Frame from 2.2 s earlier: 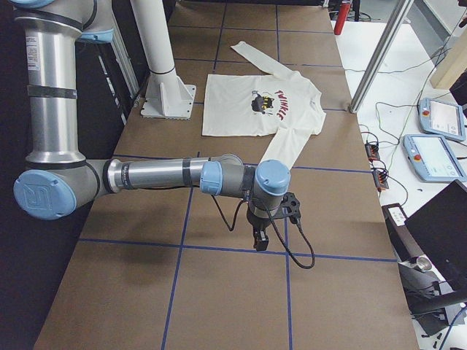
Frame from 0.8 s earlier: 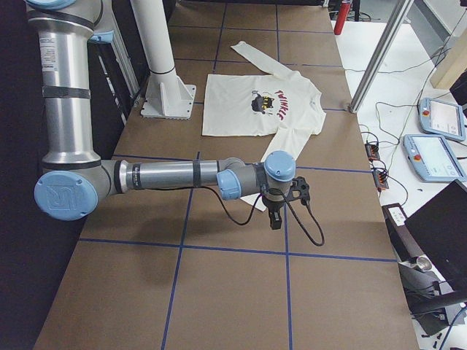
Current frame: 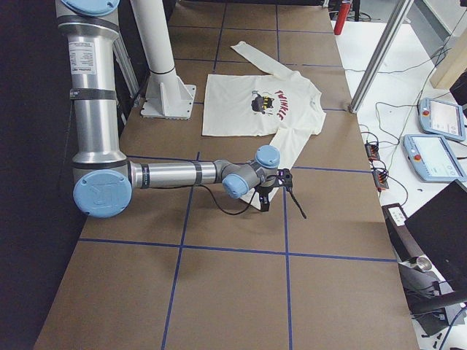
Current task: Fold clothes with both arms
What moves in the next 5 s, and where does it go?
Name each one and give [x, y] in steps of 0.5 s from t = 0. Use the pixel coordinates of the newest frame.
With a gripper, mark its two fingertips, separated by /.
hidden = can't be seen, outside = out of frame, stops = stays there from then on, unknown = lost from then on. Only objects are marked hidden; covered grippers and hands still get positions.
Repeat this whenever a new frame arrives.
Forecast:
robot's right gripper: [260, 190]/[263, 209] [255, 191]/[258, 209] [253, 193]/[255, 212] [252, 196]/[254, 211] [254, 202]/[254, 203] [260, 184]/[260, 184] [286, 137]/[287, 137] [311, 78]/[311, 79] [291, 60]/[291, 61] [278, 54]/[278, 55] [272, 51]/[275, 62]

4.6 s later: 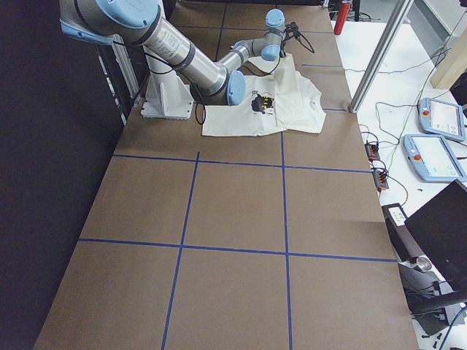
robot's left gripper: outside outside/[272, 0] [268, 17]/[268, 22] [248, 34]/[252, 39] [238, 40]/[243, 46] [237, 41]/[241, 47] [237, 42]/[241, 47] [238, 43]/[241, 48] [239, 46]/[240, 47] [240, 47]/[240, 47] [258, 48]/[258, 48]
robot's right gripper: [275, 52]/[276, 56] [273, 52]/[275, 65] [281, 72]/[282, 84] [290, 103]/[294, 117] [291, 115]/[296, 129] [291, 115]/[296, 129] [291, 115]/[295, 129] [291, 115]/[296, 129] [291, 115]/[296, 129] [291, 117]/[295, 131] [289, 132]/[292, 148]

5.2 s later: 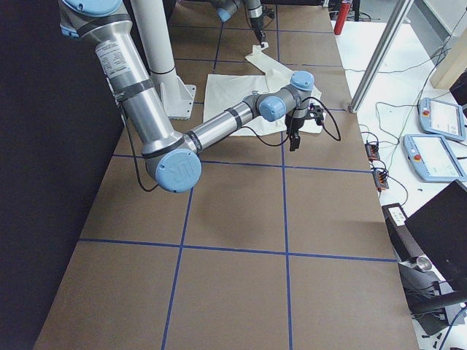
robot's left gripper: [268, 48]/[269, 48] [285, 47]/[285, 47] [290, 80]/[290, 80] [279, 110]/[282, 111] [272, 103]/[277, 106] [262, 80]/[265, 85] [253, 61]/[253, 68] stops
robot's right gripper: [286, 138]/[289, 154] [280, 150]/[282, 167] [279, 151]/[281, 169] [279, 152]/[281, 169] [279, 149]/[281, 166] [262, 130]/[262, 146] [235, 121]/[232, 135] [212, 124]/[209, 138] [208, 127]/[205, 140] [207, 131]/[206, 137] [206, 133]/[206, 133]

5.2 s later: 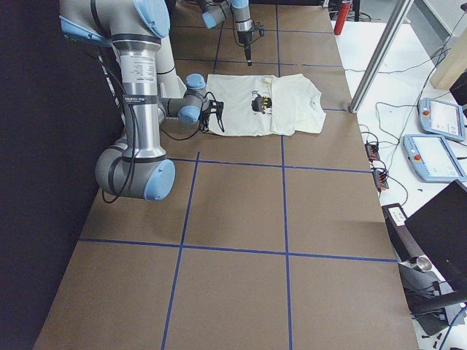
cream long-sleeve shirt: [263, 105] [263, 105] [263, 105] [263, 105] [263, 105] [263, 104] [263, 104] [259, 103] [252, 101] stops
robot's left gripper: [250, 60]/[250, 66] [228, 67]/[231, 73] [210, 73]/[214, 80] [209, 74]/[212, 80] [210, 74]/[213, 80] [211, 76]/[212, 79] [211, 76]/[212, 78] [210, 73]/[210, 73] [203, 66]/[203, 67] [191, 55]/[191, 55] [202, 56]/[202, 56]
robot's right gripper: [207, 131]/[207, 131] [208, 124]/[208, 124] [209, 123]/[208, 123] [209, 123]/[209, 123] [209, 123]/[209, 123] [209, 123]/[209, 124] [209, 123]/[209, 123] [210, 121]/[210, 121] [199, 113]/[199, 113] [186, 106]/[186, 106] [209, 110]/[209, 110]

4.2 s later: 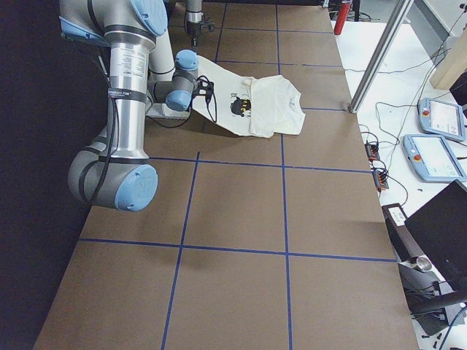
cream long-sleeve shirt: [248, 101] [251, 101] [254, 102] [258, 102] [262, 103] [266, 103] stops
robot's left gripper: [196, 59]/[196, 60] [193, 55]/[193, 55] [212, 56]/[212, 56] [238, 54]/[238, 54] [265, 62]/[265, 62] [278, 68]/[278, 68] [280, 69]/[280, 69] [281, 69]/[281, 70] [279, 63]/[284, 69] [276, 57]/[280, 63] [275, 56]/[280, 61]
robot's right gripper: [190, 108]/[190, 109] [191, 107]/[191, 108] [229, 112]/[229, 113] [259, 113]/[259, 113] [278, 113]/[278, 113] [293, 116]/[293, 117] [297, 118]/[297, 118] [296, 117]/[296, 118] [294, 114]/[291, 123] [266, 114]/[262, 130] [256, 122]/[253, 136]

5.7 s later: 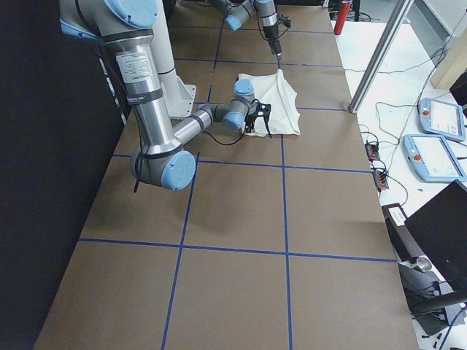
cream long-sleeve shirt: [269, 104] [252, 112] [236, 120] [228, 121] [219, 122] [218, 122] [218, 122] [219, 122] [220, 122] [232, 116] [249, 106]
robot's left gripper: [275, 55]/[279, 60] [275, 55]/[279, 60] [274, 55]/[279, 60] [274, 56]/[278, 61] [260, 64]/[265, 69] [233, 81]/[239, 86] [225, 86]/[231, 92] [228, 87]/[232, 91] [231, 89]/[231, 90] [244, 84]/[244, 84] [275, 78]/[275, 78]
robot's right gripper: [252, 131]/[252, 132] [230, 133]/[230, 133] [195, 126]/[195, 127] [172, 115]/[171, 122] [200, 100]/[197, 116] [229, 90]/[225, 108] [233, 90]/[229, 108] [234, 90]/[230, 108] [234, 93]/[230, 110] stops

